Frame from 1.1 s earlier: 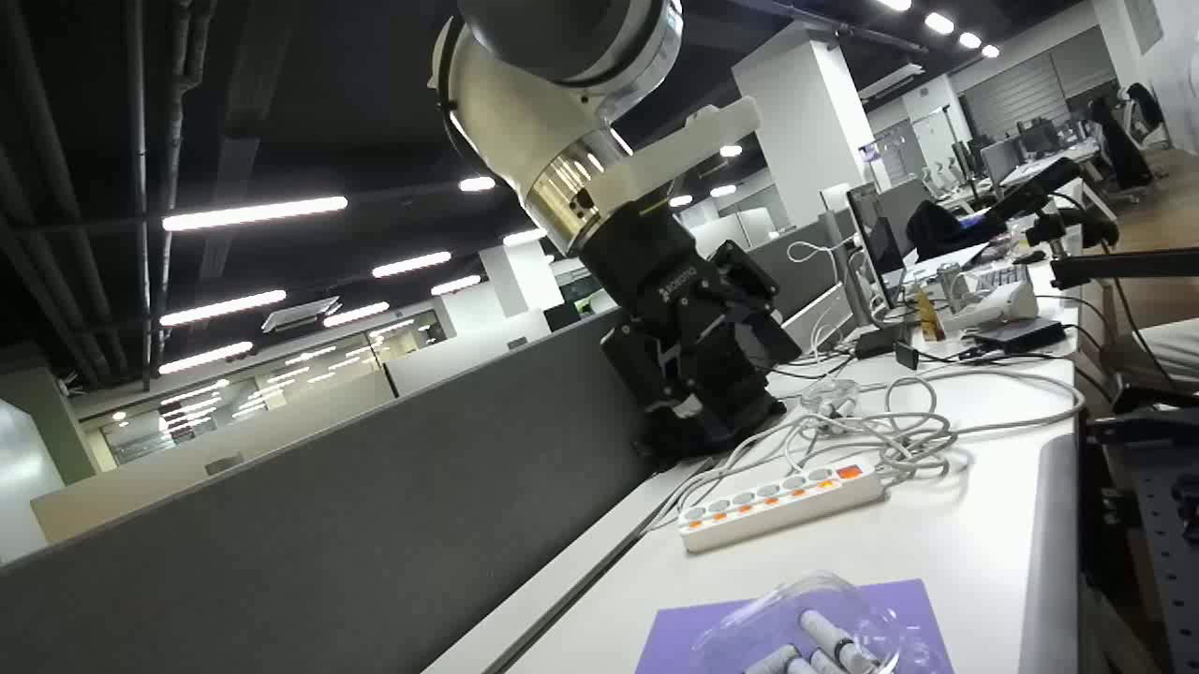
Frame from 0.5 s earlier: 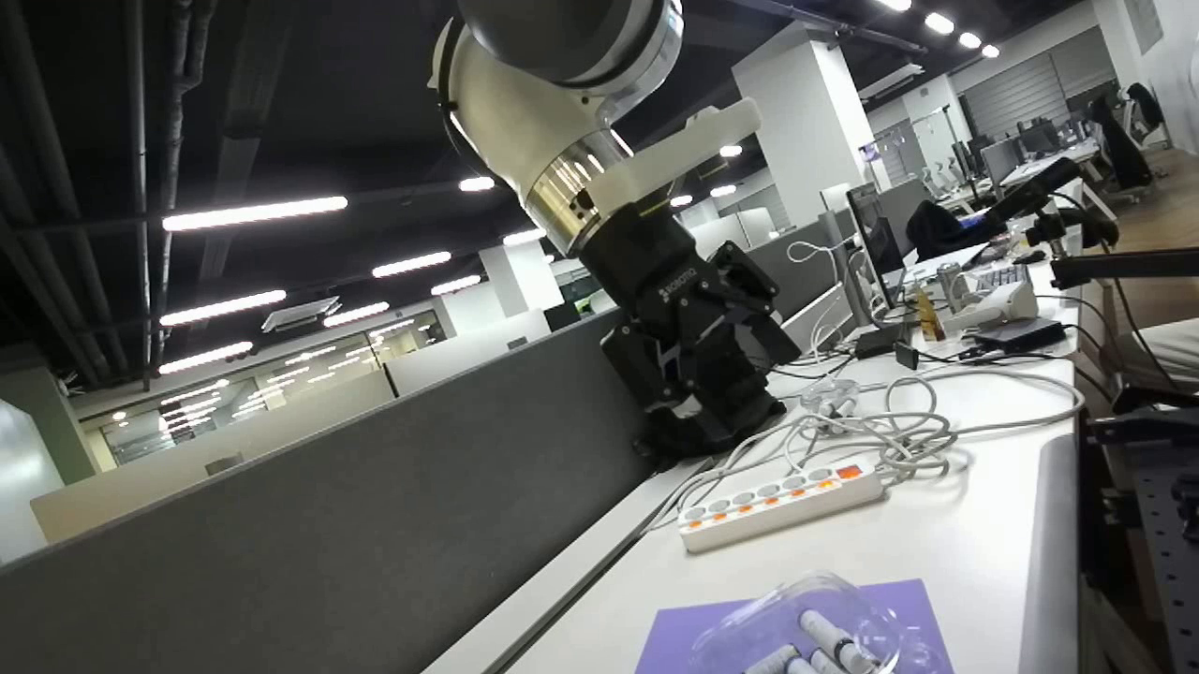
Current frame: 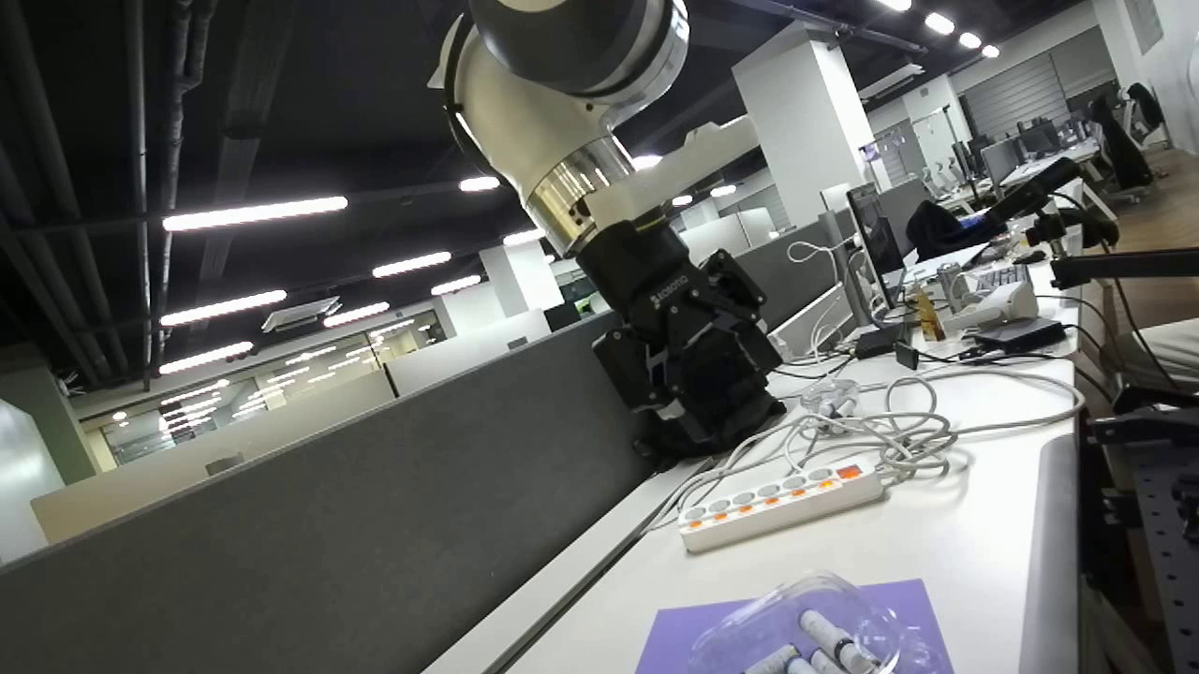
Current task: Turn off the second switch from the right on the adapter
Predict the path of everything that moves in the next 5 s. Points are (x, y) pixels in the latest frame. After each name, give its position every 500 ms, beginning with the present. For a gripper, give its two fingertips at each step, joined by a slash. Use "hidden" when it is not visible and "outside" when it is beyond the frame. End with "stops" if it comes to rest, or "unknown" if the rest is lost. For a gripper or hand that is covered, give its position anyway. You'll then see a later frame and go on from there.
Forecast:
black robot gripper: (695, 438)/(776, 367) (685, 433)/(755, 377) (710, 436)/(768, 382) (738, 432)/(783, 396) (761, 423)/(781, 414) (763, 423)/(779, 416) (766, 423)/(776, 418) (772, 430)/(778, 427) (790, 465)/(797, 463) (811, 476)/(818, 473) (828, 482)/(834, 478)

